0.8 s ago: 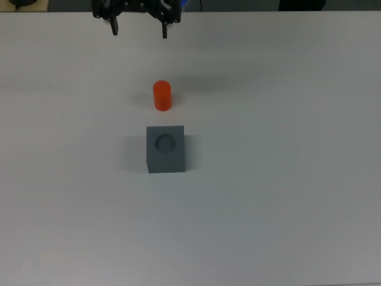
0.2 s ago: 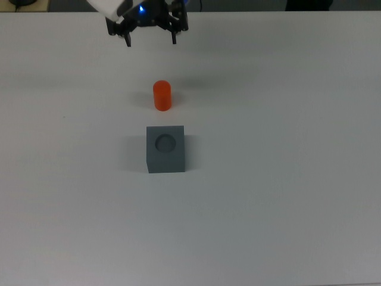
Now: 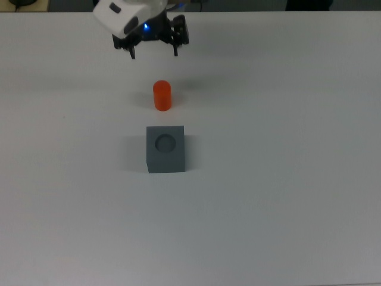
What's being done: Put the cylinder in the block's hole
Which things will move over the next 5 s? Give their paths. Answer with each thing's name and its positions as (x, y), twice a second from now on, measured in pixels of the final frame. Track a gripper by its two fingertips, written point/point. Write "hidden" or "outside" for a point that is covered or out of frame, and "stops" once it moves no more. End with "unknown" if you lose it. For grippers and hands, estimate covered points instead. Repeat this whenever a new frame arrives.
orange cylinder: (162, 95) (162, 95) (162, 95) (161, 93) (156, 87) (153, 106) (160, 127) (165, 132) (165, 137) (165, 135) (164, 132)
gripper: (136, 55)/(175, 52) (149, 82)/(183, 79) (148, 93)/(180, 90) (154, 96)/(172, 94) (146, 82)/(166, 81) (145, 105)/(167, 107) (151, 124)/(172, 126) (156, 129)/(177, 130) (157, 136)/(177, 137) (156, 130)/(176, 132) (150, 127)/(179, 129)

